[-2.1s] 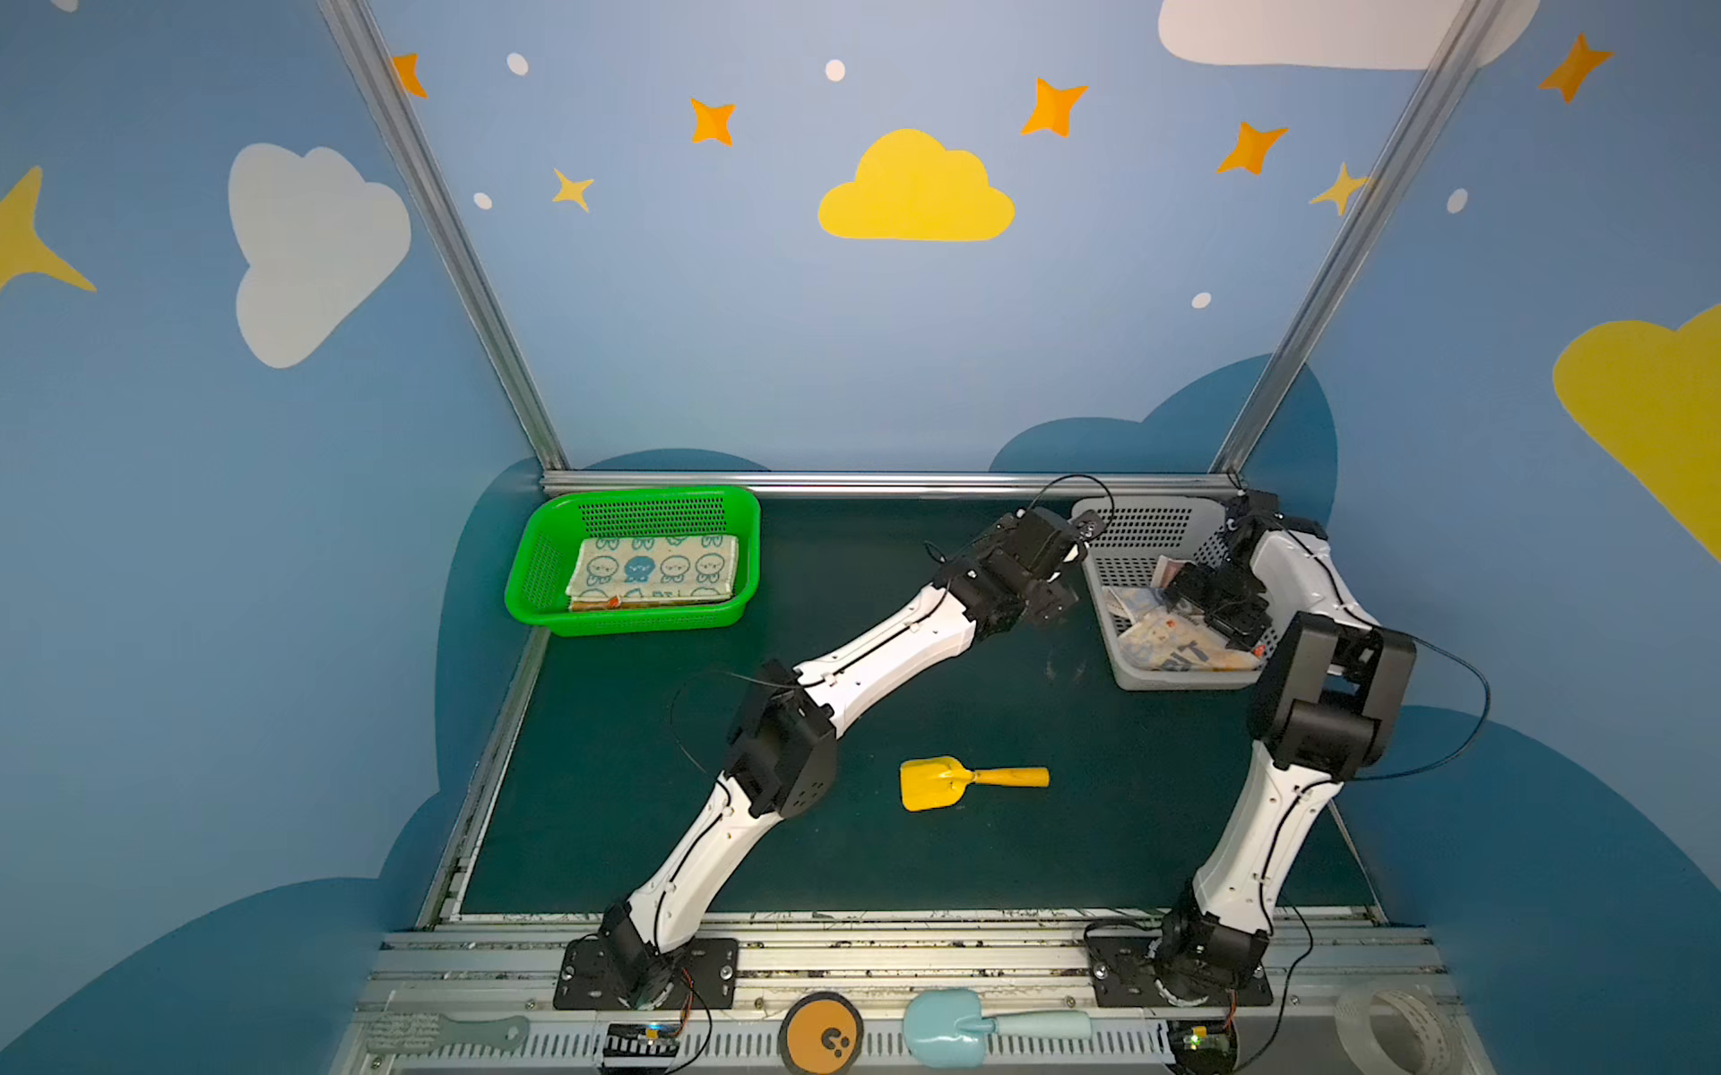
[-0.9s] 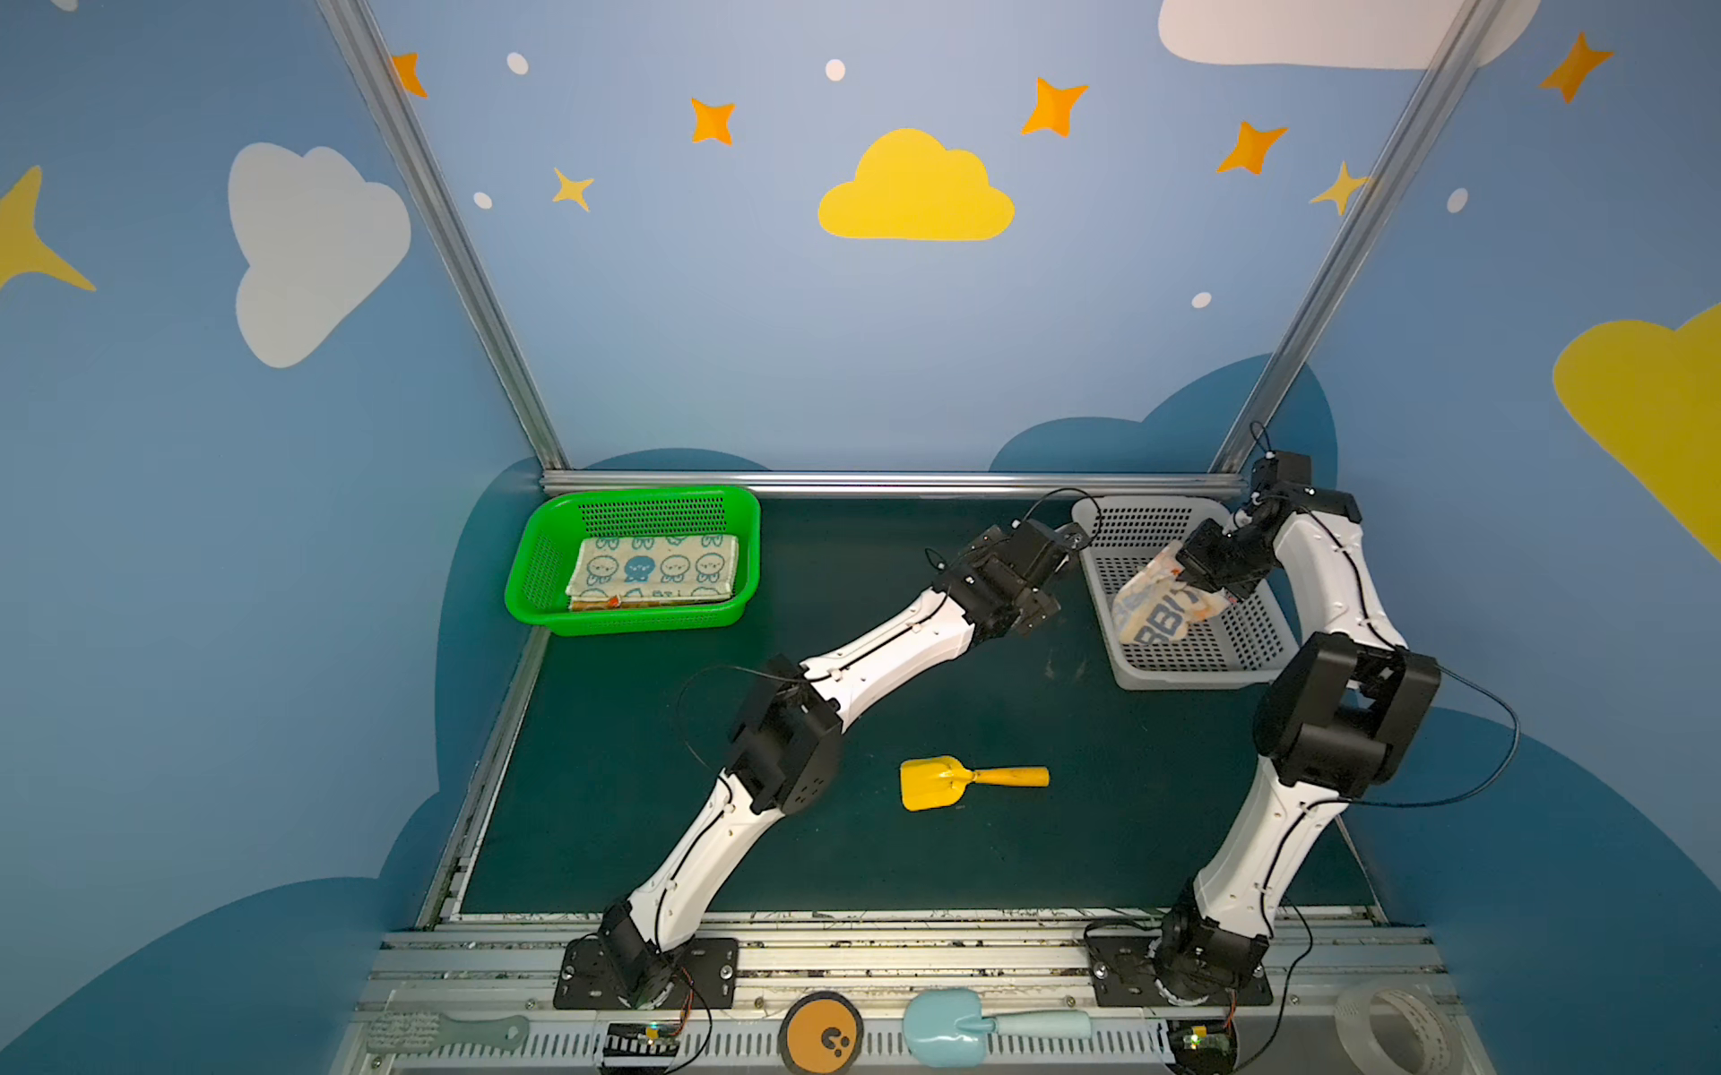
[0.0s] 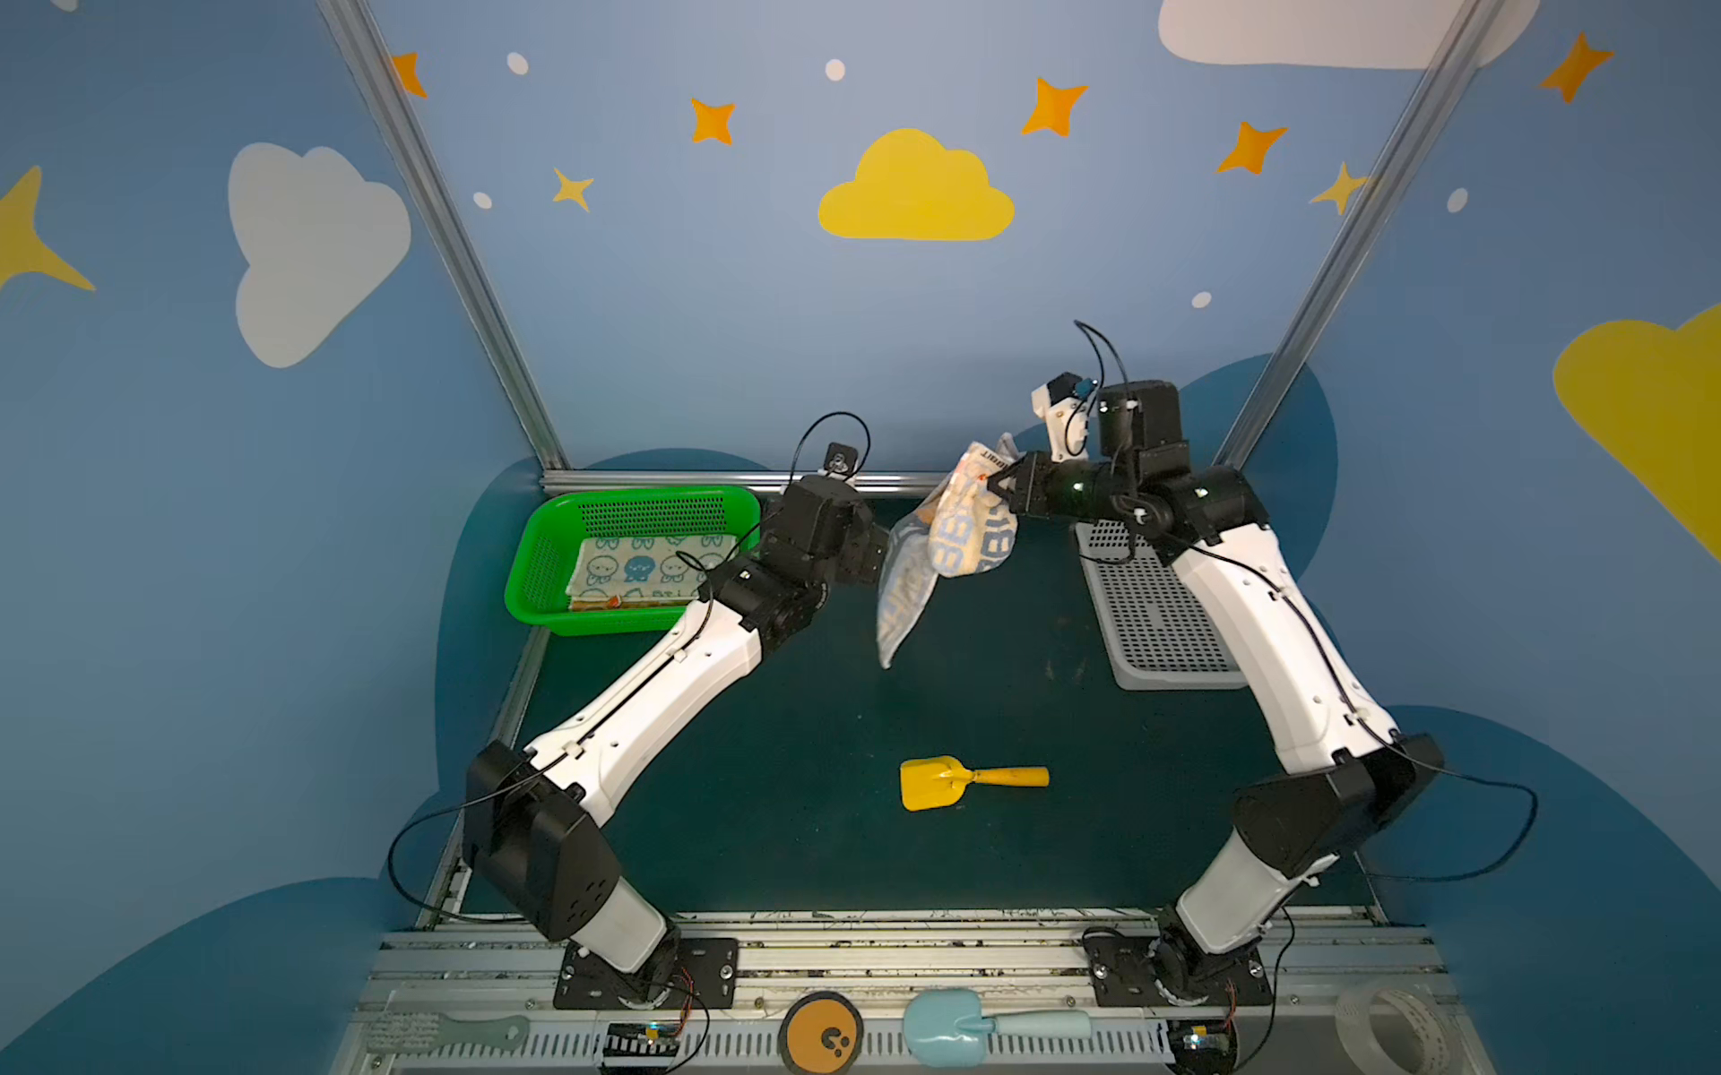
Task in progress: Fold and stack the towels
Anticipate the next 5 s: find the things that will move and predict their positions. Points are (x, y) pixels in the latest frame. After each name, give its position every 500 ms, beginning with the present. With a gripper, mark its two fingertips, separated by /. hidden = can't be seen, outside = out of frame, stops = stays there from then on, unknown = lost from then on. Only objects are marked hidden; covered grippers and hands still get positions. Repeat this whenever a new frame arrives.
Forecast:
striped RABBIT towel: (944, 537) (898, 632) (887, 634) (885, 634) (897, 629) (952, 617) (949, 627) (915, 634) (918, 632) (926, 627) (943, 602)
robot's left gripper: (797, 510)/(868, 529) (788, 582)/(854, 595) (778, 647)/(841, 646) (793, 664)/(854, 658) (836, 650)/(887, 635) (833, 650)/(885, 637) (807, 654)/(861, 642) (775, 642)/(833, 631) (816, 658)/(874, 653) (815, 676)/(872, 672) (821, 660)/(879, 658)
robot's right gripper: (990, 482)/(991, 482) (951, 593)/(988, 605) (909, 636)/(953, 642) (899, 648)/(917, 648) (936, 616)/(936, 616) (1035, 572)/(1044, 576) (992, 590)/(1038, 603) (1004, 615)/(1052, 622) (1013, 632)/(1042, 634) (1008, 619)/(1008, 619) (1002, 495)/(1002, 495)

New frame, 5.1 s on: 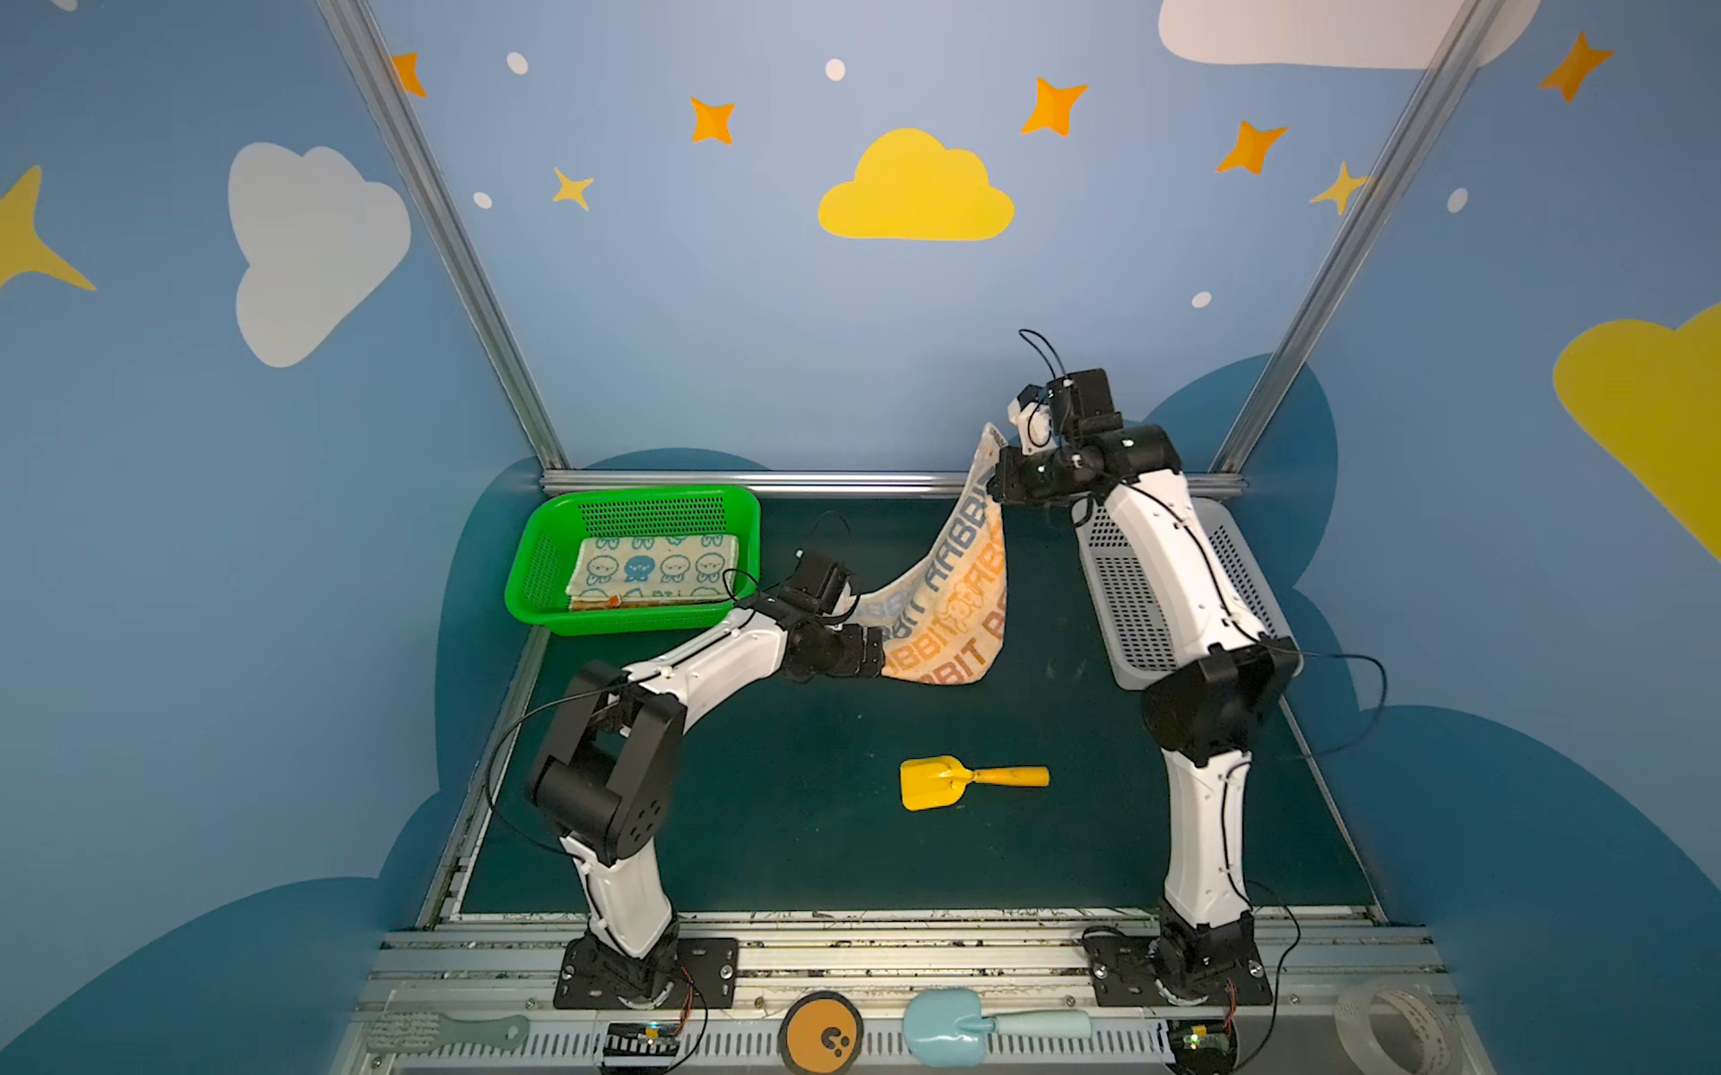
striped RABBIT towel: (947, 597) (936, 606) (926, 615) (923, 615) (926, 613) (923, 614) (923, 617) (923, 620) (916, 624) stops
robot's left gripper: (822, 663)/(880, 661) (820, 667)/(878, 664) (801, 653)/(858, 645) (776, 659)/(831, 641) (774, 661)/(828, 641) (774, 666)/(827, 645) (784, 665)/(837, 645) (821, 651)/(874, 636) (828, 650)/(875, 640) (828, 648)/(851, 644) (832, 647)/(846, 645)
robot's right gripper: (991, 486)/(991, 486) (990, 533)/(1015, 540) (957, 582)/(1001, 586) (917, 676)/(948, 666) (922, 684)/(951, 668) (914, 653)/(914, 652) (905, 614)/(910, 613) (930, 608)/(958, 610) (914, 644)/(937, 645) (931, 646)/(932, 646) (945, 645)/(956, 646)

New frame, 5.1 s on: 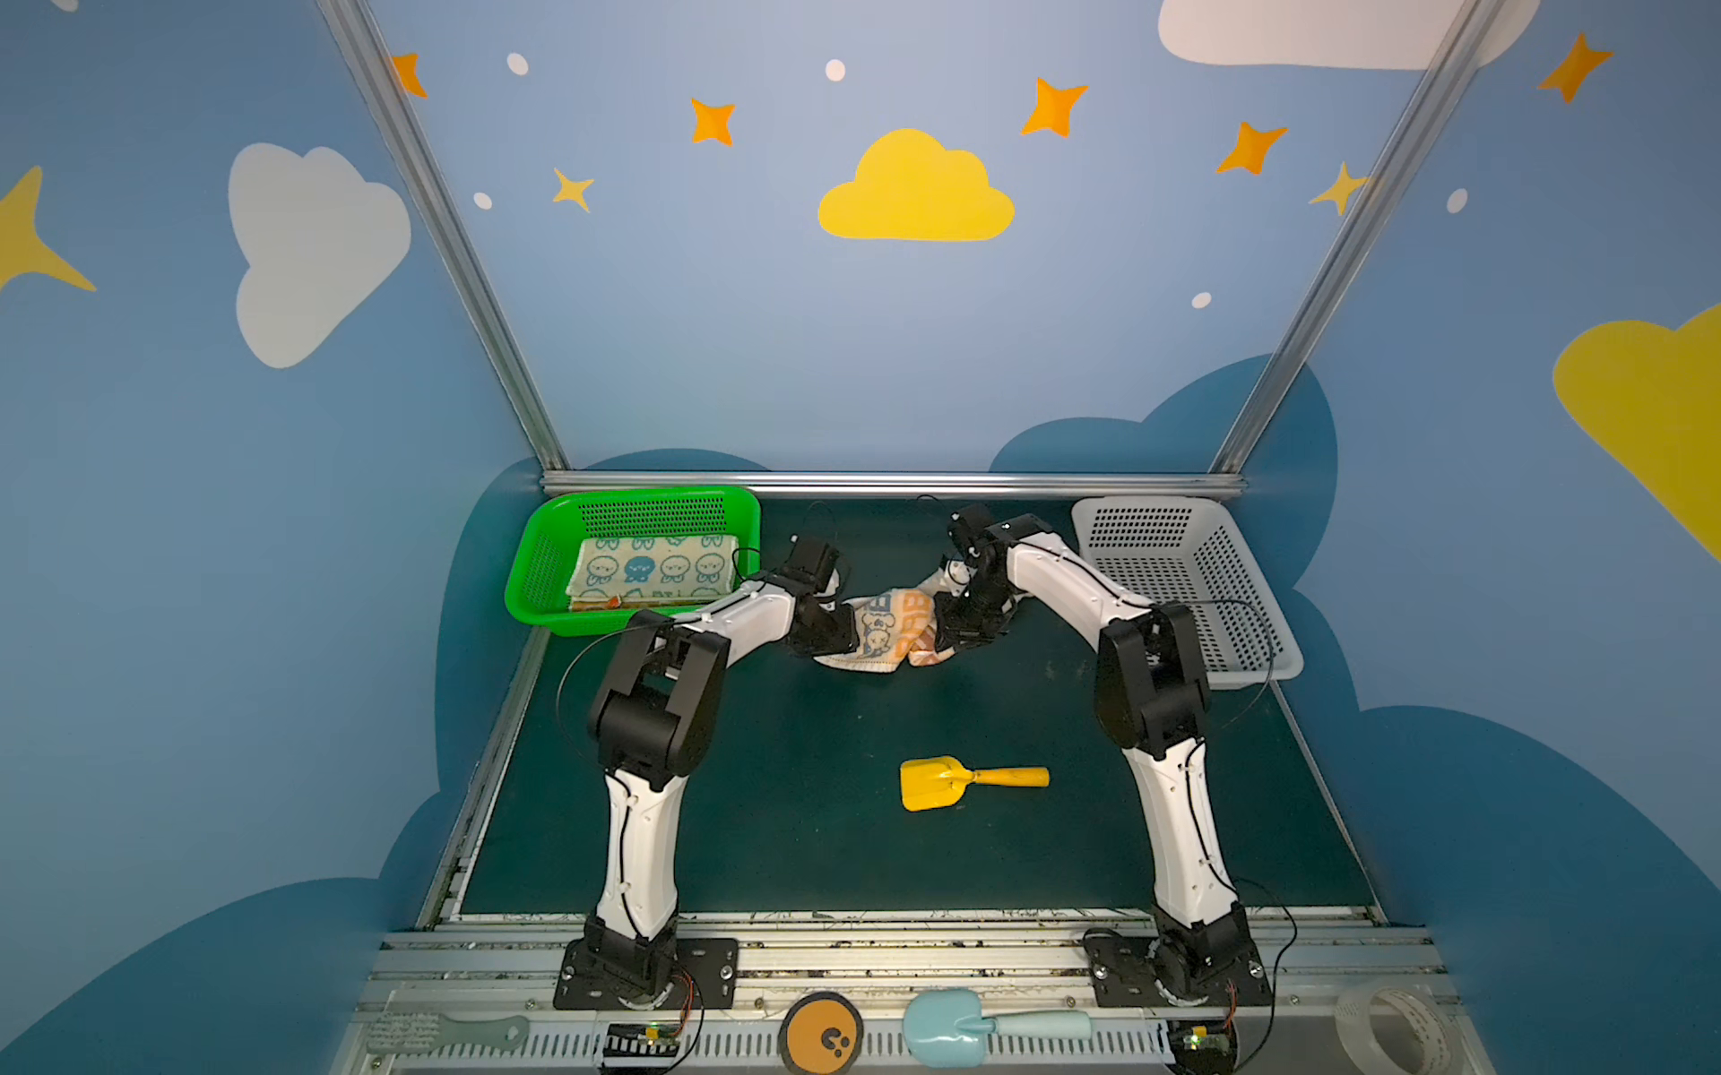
striped RABBIT towel: (909, 623) (882, 640) (861, 653) (862, 651) (864, 651) (869, 648) (872, 643) (863, 614) (816, 595) (818, 592) (839, 595)
robot's left gripper: (828, 647)/(855, 644) (792, 669)/(837, 663) (752, 694)/(811, 678) (745, 723)/(796, 696) (768, 700)/(791, 687) (797, 677)/(798, 677) (797, 656)/(797, 656) (803, 579)/(803, 579) (800, 508)/(800, 508) (808, 487)/(808, 487) (824, 516)/(824, 516)
robot's right gripper: (936, 649)/(952, 649) (899, 660)/(927, 661) (898, 651)/(926, 653) (897, 654)/(923, 656) (898, 661)/(923, 662) (898, 660)/(921, 661) (898, 652)/(922, 653) (892, 662)/(924, 663) (843, 672)/(872, 674) (802, 653)/(833, 662) (882, 597)/(910, 615)

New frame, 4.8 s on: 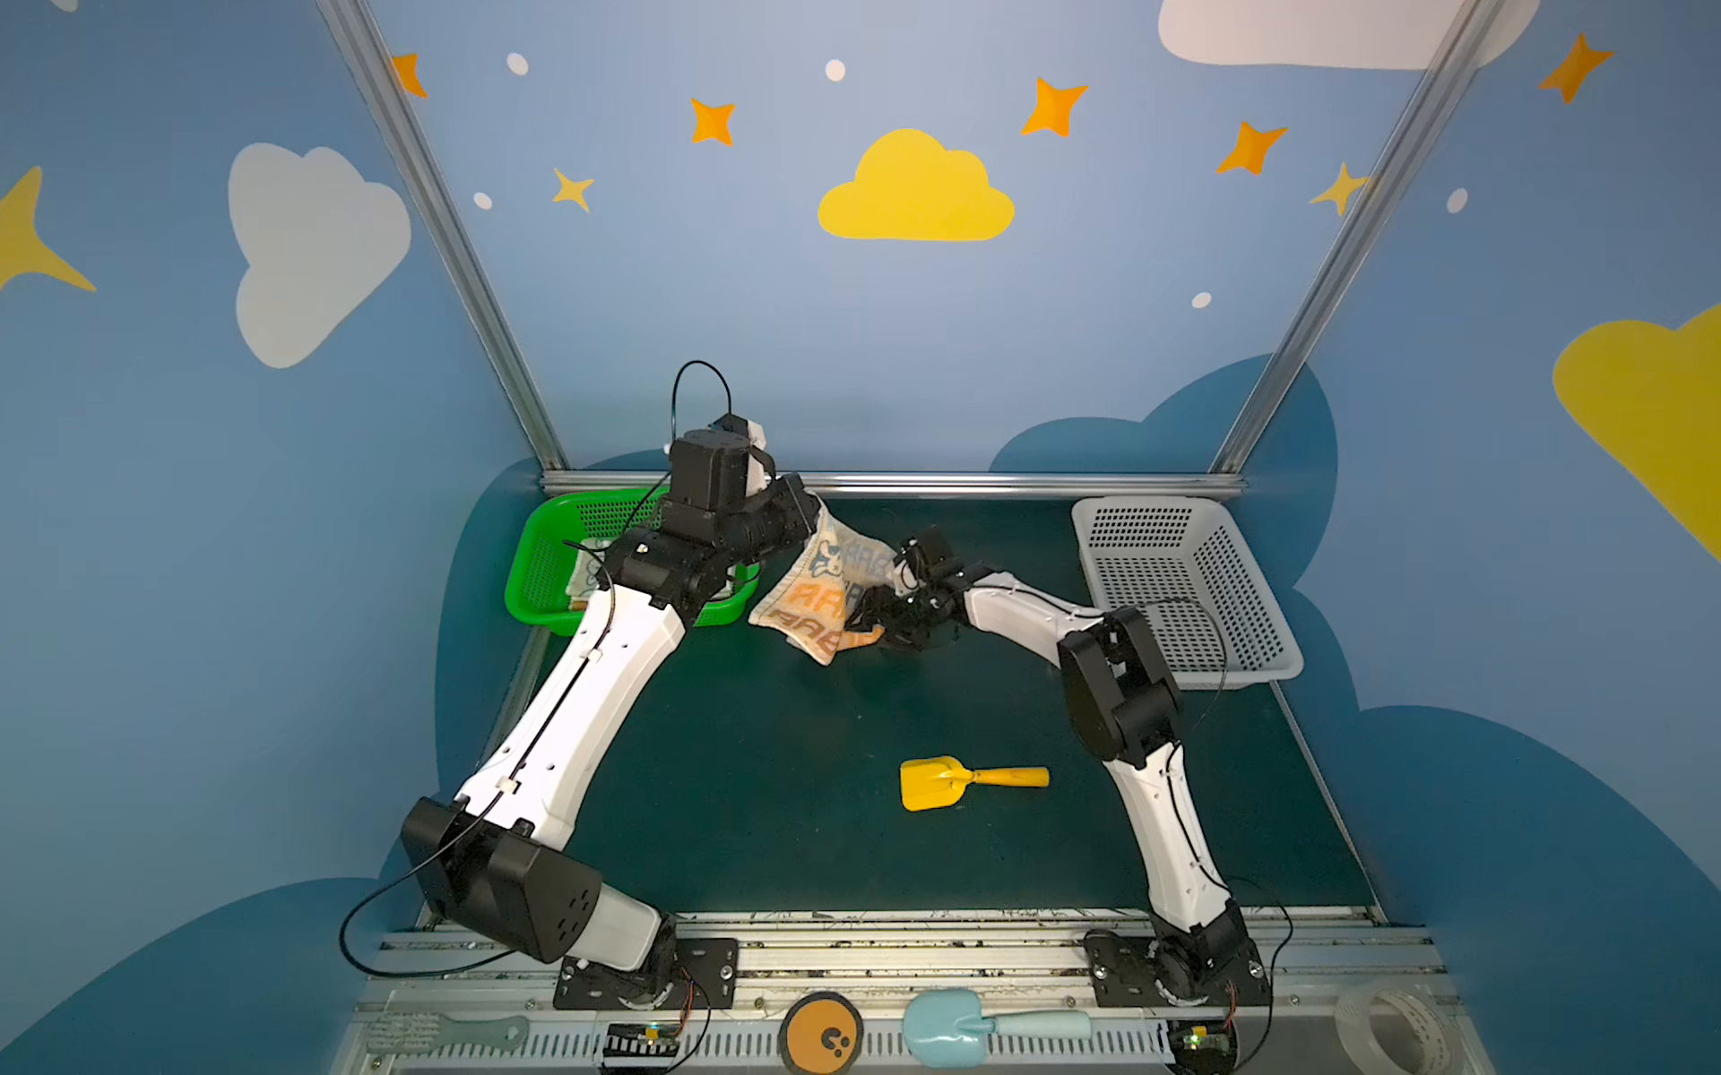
striped RABBIT towel: (826, 589) (860, 604) (871, 613) (860, 613) (842, 589) (847, 591) (844, 578) (842, 578) (855, 590) (869, 602) (874, 605)
robot's left gripper: (814, 503)/(814, 503) (825, 545)/(825, 545) (789, 599)/(789, 599) (766, 631)/(766, 631) (777, 671)/(777, 671) (806, 671)/(806, 671) (785, 633)/(785, 633) (783, 630)/(783, 630) (797, 634)/(797, 634) (785, 663)/(785, 662) (864, 642)/(888, 634)
robot's right gripper: (849, 625)/(878, 640) (912, 561)/(938, 579) (918, 587)/(948, 602) (866, 663)/(895, 676) (877, 607)/(899, 621) (937, 625)/(966, 641) (879, 667)/(910, 673) (873, 660)/(882, 661) (929, 647)/(930, 647) (975, 668)/(1006, 660) (995, 611)/(1028, 627)

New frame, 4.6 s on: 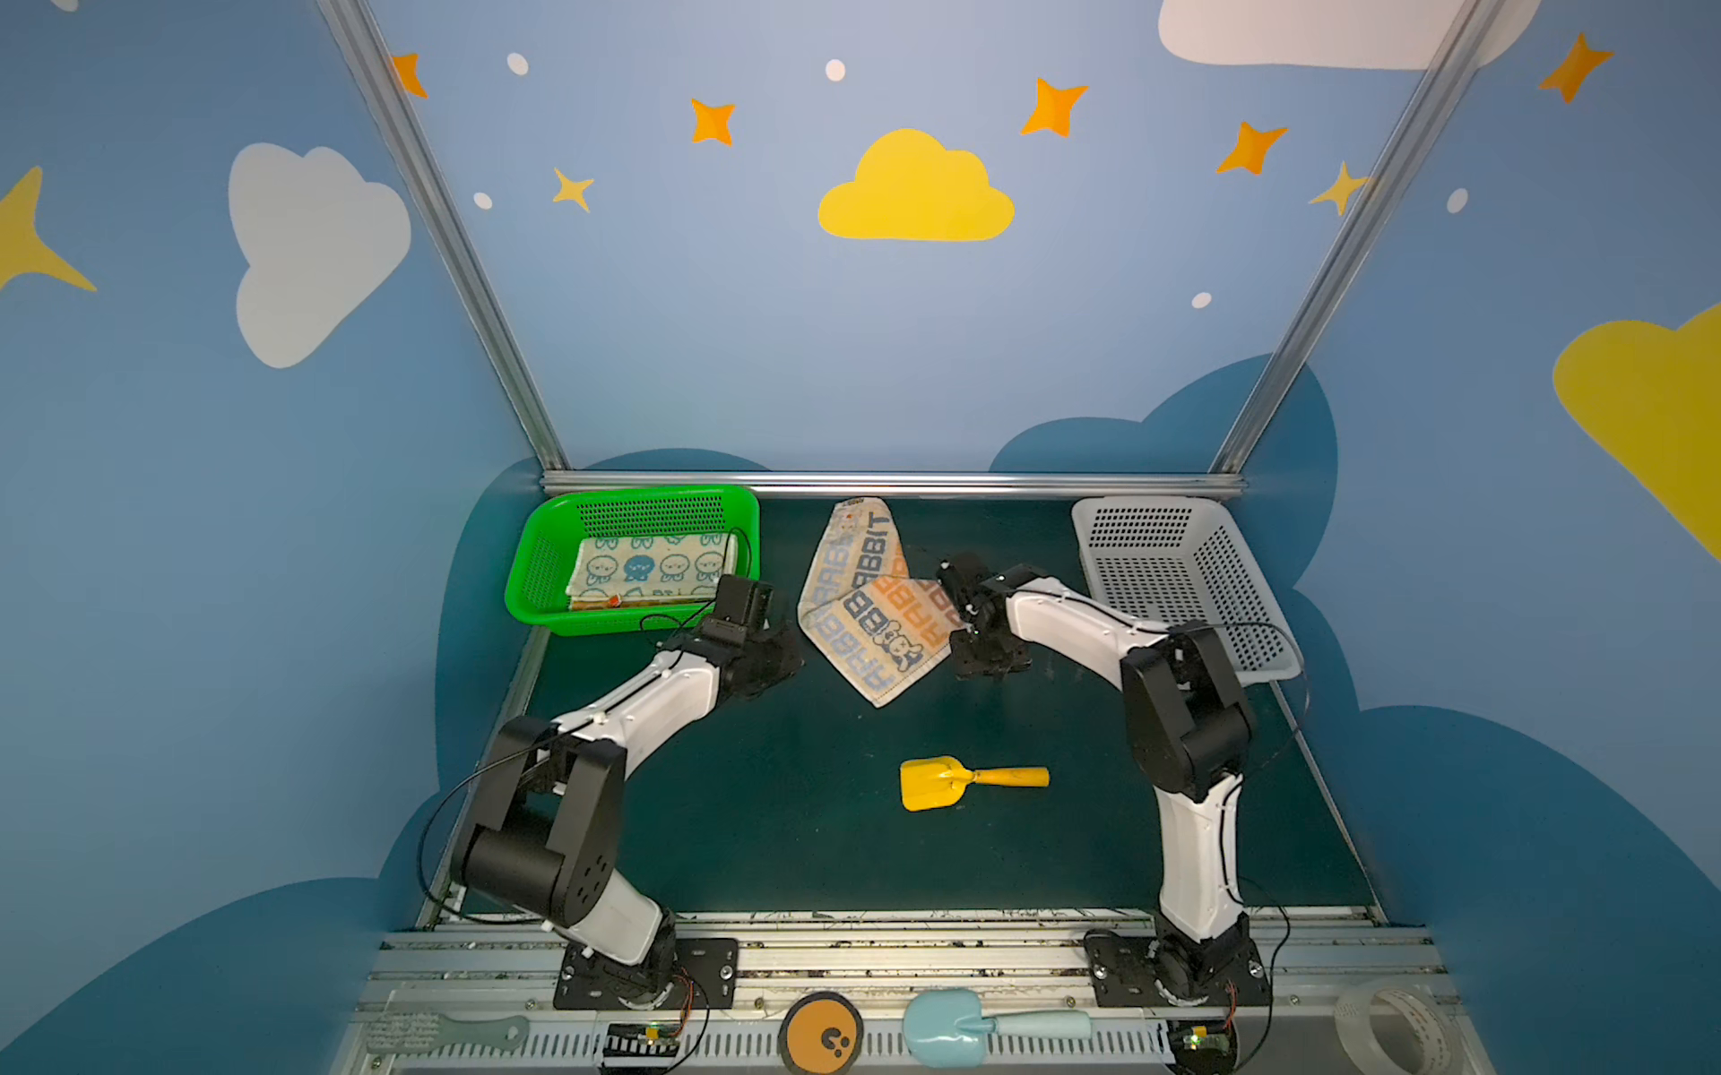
striped RABBIT towel: (871, 605) (875, 605) (879, 605) (881, 605) (878, 605) (870, 608) (866, 610) (866, 610) (869, 610) (869, 607) (890, 516)
robot's left gripper: (797, 656)/(797, 656) (867, 652)/(899, 640) (860, 666)/(906, 649) (846, 660)/(893, 640) (840, 657)/(890, 636) (811, 659)/(868, 647) (793, 687)/(843, 684) (792, 691)/(821, 690) (807, 692)/(813, 692) (809, 680)/(809, 680) (803, 475)/(803, 475)
robot's right gripper: (973, 670)/(1009, 664) (981, 604)/(1013, 621) (961, 601)/(991, 616) (958, 620)/(982, 623) (969, 634)/(969, 634) (952, 650)/(953, 650) (945, 663)/(945, 663) (945, 665)/(945, 665) (947, 667)/(947, 667) (946, 651)/(946, 651) (982, 474)/(983, 474)

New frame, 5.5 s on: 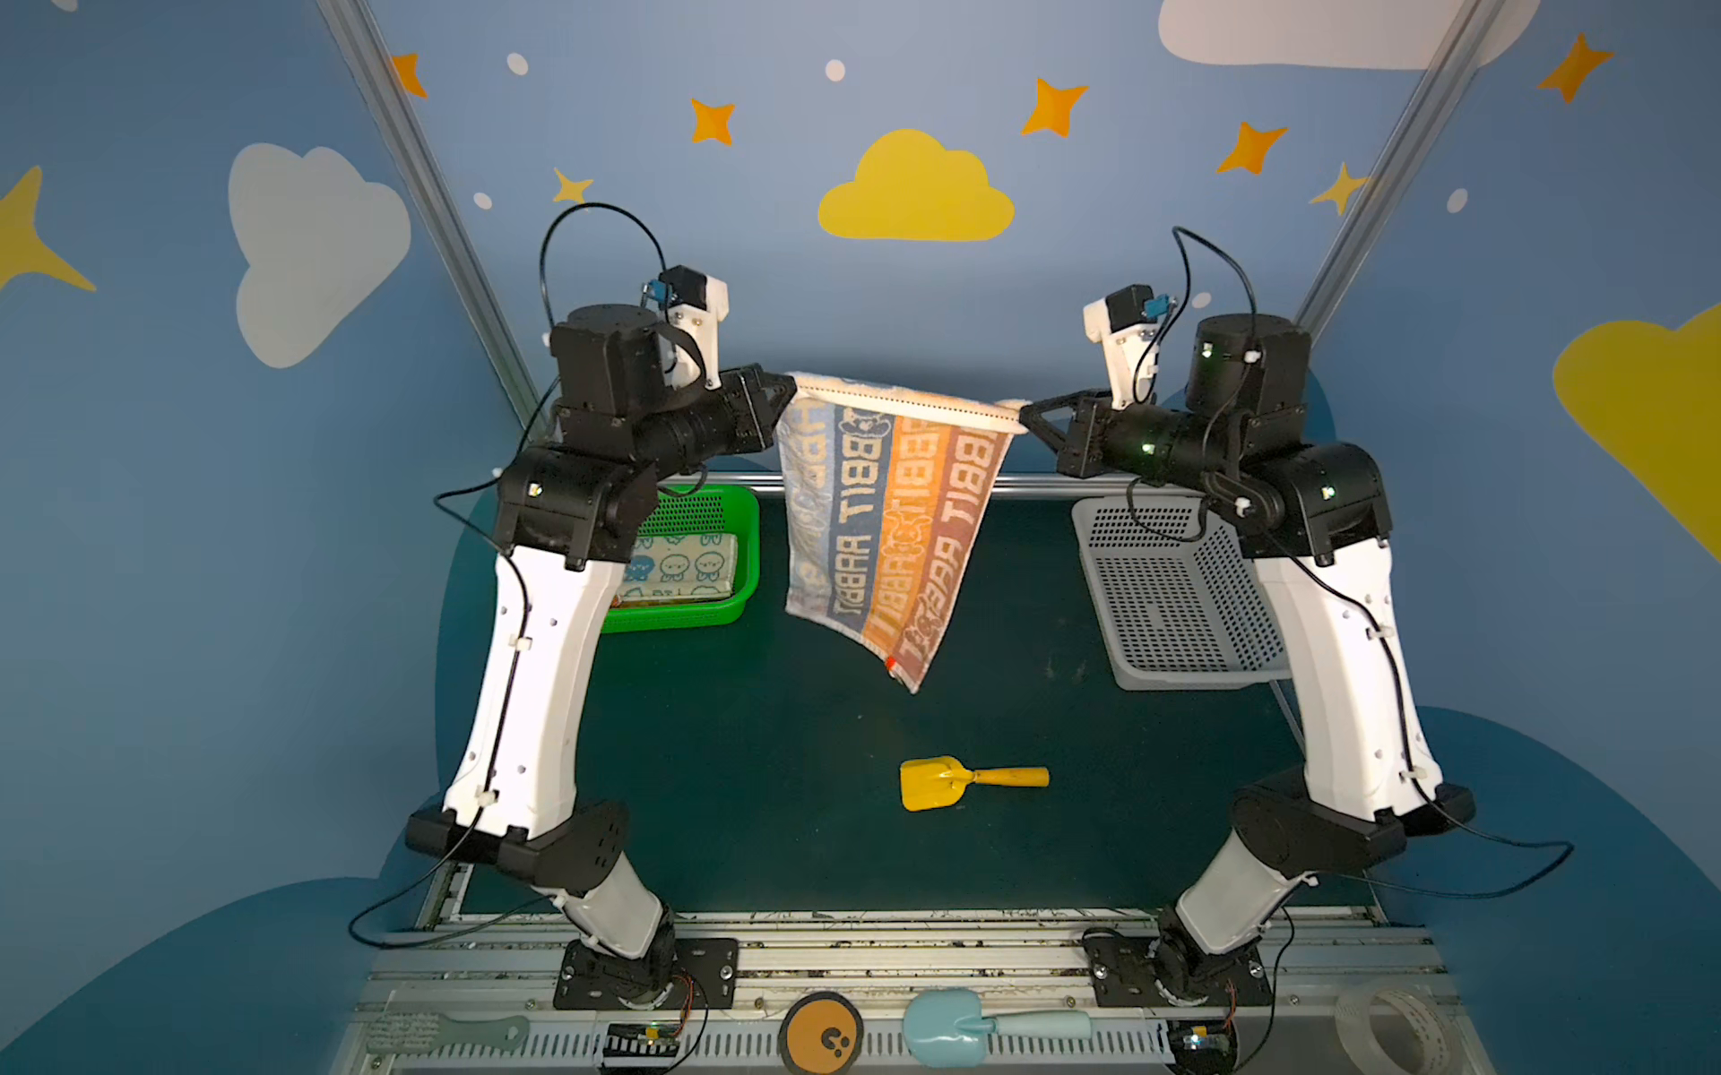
striped RABBIT towel: (890, 519) (899, 559) (900, 571) (897, 584) (894, 615) (891, 625) (891, 633) (892, 637) (889, 640) (887, 642) (887, 626)
robot's left gripper: (780, 386)/(780, 386) (777, 422)/(777, 422) (815, 438)/(815, 438) (834, 452)/(834, 452) (822, 553)/(823, 553) (812, 606)/(812, 606) (820, 656)/(820, 656) (817, 664)/(818, 664) (813, 633)/(813, 633) (808, 678)/(809, 678) (815, 638)/(815, 638)
robot's right gripper: (1028, 409)/(1028, 409) (1049, 431)/(1049, 431) (1020, 445)/(1020, 445) (996, 469)/(997, 469) (966, 584)/(967, 584) (962, 610)/(962, 610) (973, 673)/(973, 673) (967, 675)/(968, 675) (970, 651)/(971, 651) (962, 698)/(962, 698) (966, 652)/(966, 652)

